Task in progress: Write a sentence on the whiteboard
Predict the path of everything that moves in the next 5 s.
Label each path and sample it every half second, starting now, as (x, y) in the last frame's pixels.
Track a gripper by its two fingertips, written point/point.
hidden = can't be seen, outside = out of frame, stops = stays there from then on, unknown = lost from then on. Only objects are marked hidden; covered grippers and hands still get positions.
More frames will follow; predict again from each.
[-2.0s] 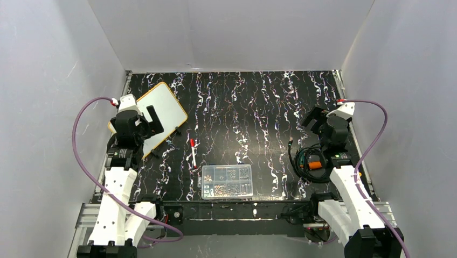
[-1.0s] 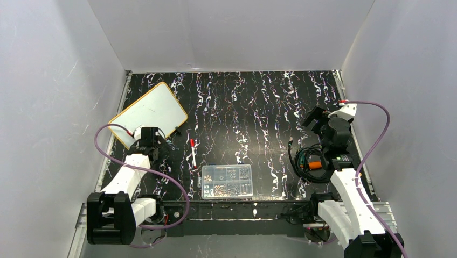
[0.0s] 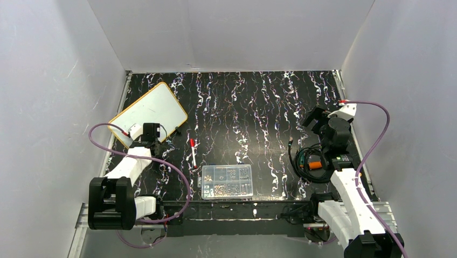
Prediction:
yellow-framed whiteboard: (148, 120) (148, 120) (148, 120) (155, 120) (178, 115) (203, 114) stops
white marker: (193, 154) (193, 154) (193, 154) (193, 154) (193, 154) (199, 156) (200, 157) (202, 157) (204, 156) (212, 148) (225, 131)
red marker cap: (192, 143) (192, 143) (192, 143) (192, 143) (192, 143) hidden hidden hidden hidden hidden (226, 118)
robot's left gripper: (152, 156)/(158, 151) (153, 156)/(156, 152) (154, 155)/(155, 153) (159, 154)/(160, 153) (177, 148)/(179, 147) (199, 146)/(200, 145) (197, 147)/(203, 144) (196, 154)/(203, 153) (204, 153)/(205, 153) (213, 150)/(215, 150) (227, 127)/(228, 127)
robot's right gripper: (309, 112)/(329, 119) (308, 112)/(328, 119) (308, 112)/(328, 119) (307, 112)/(328, 120) (307, 113)/(327, 120) (307, 113)/(327, 120) (307, 113)/(327, 120) (307, 113)/(327, 120) (307, 113)/(327, 120) (307, 113)/(327, 120) (282, 112)/(298, 113)

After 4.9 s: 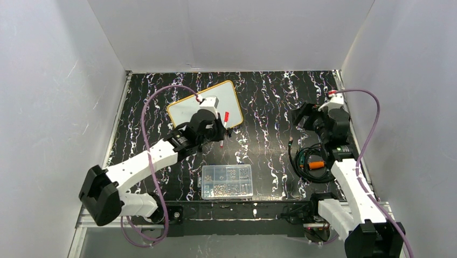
white marker: (224, 130) (227, 135) (225, 135) (229, 132) (229, 157) (231, 167) (234, 169) (235, 169) (235, 170) (234, 160) (235, 150)
red marker cap: (226, 117) (225, 122) (221, 122) (222, 119) (218, 148) (218, 160) (221, 163) (221, 162) (221, 164) (220, 156) (220, 149)
robot's left gripper: (224, 130)/(226, 130) (227, 134)/(228, 134) (226, 135)/(226, 135) (202, 138)/(220, 136) (209, 136)/(221, 156) (218, 149)/(223, 172) (222, 153)/(223, 164) (222, 164)/(222, 166) (224, 164)/(224, 165) (222, 157)/(222, 158) (224, 147)/(224, 148)
robot's right gripper: (291, 111)/(309, 113) (233, 142)/(243, 138) (224, 144)/(226, 144) (232, 139)/(232, 139) (236, 166)/(236, 166) (239, 175)/(239, 175) (241, 176)/(241, 176) (242, 175)/(242, 175) (241, 175)/(241, 175) (234, 172)/(237, 160) (236, 151)/(237, 141)

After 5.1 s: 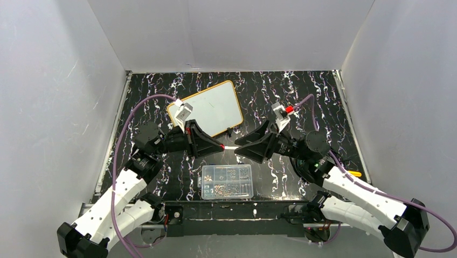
white marker: (235, 148) (235, 150) (236, 150) (236, 149) (235, 149) (242, 146) (251, 140) (261, 134) (274, 130) (278, 127) (273, 131)
red marker cap: (220, 147) (221, 148) (221, 148) (221, 147) (220, 147) hidden hidden hidden hidden hidden (246, 160)
robot's left gripper: (224, 146)/(224, 147) (224, 147)/(224, 148) (225, 146)/(225, 148) (224, 146)/(224, 147) (224, 146)/(224, 147) (223, 149)/(223, 150) (217, 143)/(217, 145) (207, 129)/(208, 130) (234, 145)/(236, 145) (247, 149)/(249, 149) (236, 138)/(245, 142)
robot's right gripper: (235, 150)/(235, 141) (233, 148)/(233, 146) (232, 154)/(232, 151) (232, 154)/(232, 151) (235, 152)/(234, 148) (235, 154)/(235, 150) (236, 151)/(236, 150) (252, 140)/(253, 139) (274, 125)/(275, 125) (277, 124)/(278, 124) (272, 127)/(273, 126)

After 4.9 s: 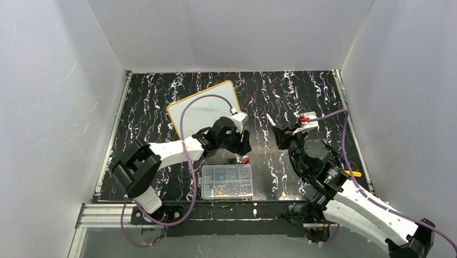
yellow-framed whiteboard: (205, 114) (205, 114) (205, 114) (205, 114) (206, 114) (208, 114) (212, 116) (215, 117) stops
white marker: (276, 129) (262, 132) (244, 131) (232, 130) (234, 129) (237, 129) (241, 131) (241, 132) stops
robot's left gripper: (242, 144)/(250, 148) (199, 116)/(209, 117) (165, 117)/(175, 113) (170, 119)/(176, 118) (175, 118)/(177, 117) (179, 120)/(179, 120) (188, 130)/(188, 130) (191, 133)/(192, 133) (185, 125)/(193, 128) (189, 117)/(192, 118) (193, 121)/(193, 121)
robot's right gripper: (274, 126)/(275, 125) (262, 128)/(263, 127) (238, 127)/(239, 126) (228, 128)/(229, 127) (233, 126)/(234, 125) (234, 128)/(235, 127) (239, 130)/(240, 129) (240, 130)/(241, 129) (239, 132)/(240, 131) stops

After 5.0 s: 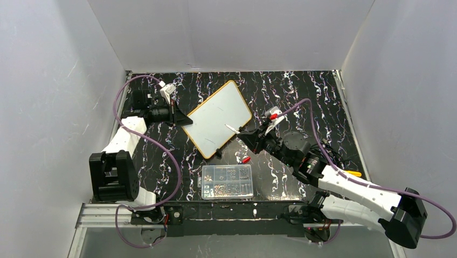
yellow-framed whiteboard: (217, 120) (229, 126) stops
white marker: (242, 135) (243, 133) (244, 135) (233, 141) (222, 139) (218, 138) (216, 137) (216, 136) (216, 143) stops
robot's left gripper: (193, 121)/(193, 122) (204, 125)/(205, 125) (203, 125)/(209, 128) (193, 124)/(201, 126) (195, 125)/(199, 126) stops
robot's right gripper: (239, 134)/(240, 133) (241, 132)/(242, 131) (241, 134)/(242, 133) (229, 139)/(230, 138) (217, 136)/(218, 135) (212, 135)/(213, 134) (209, 134)/(211, 133) (210, 134)/(211, 133) (211, 139)/(212, 138) stops

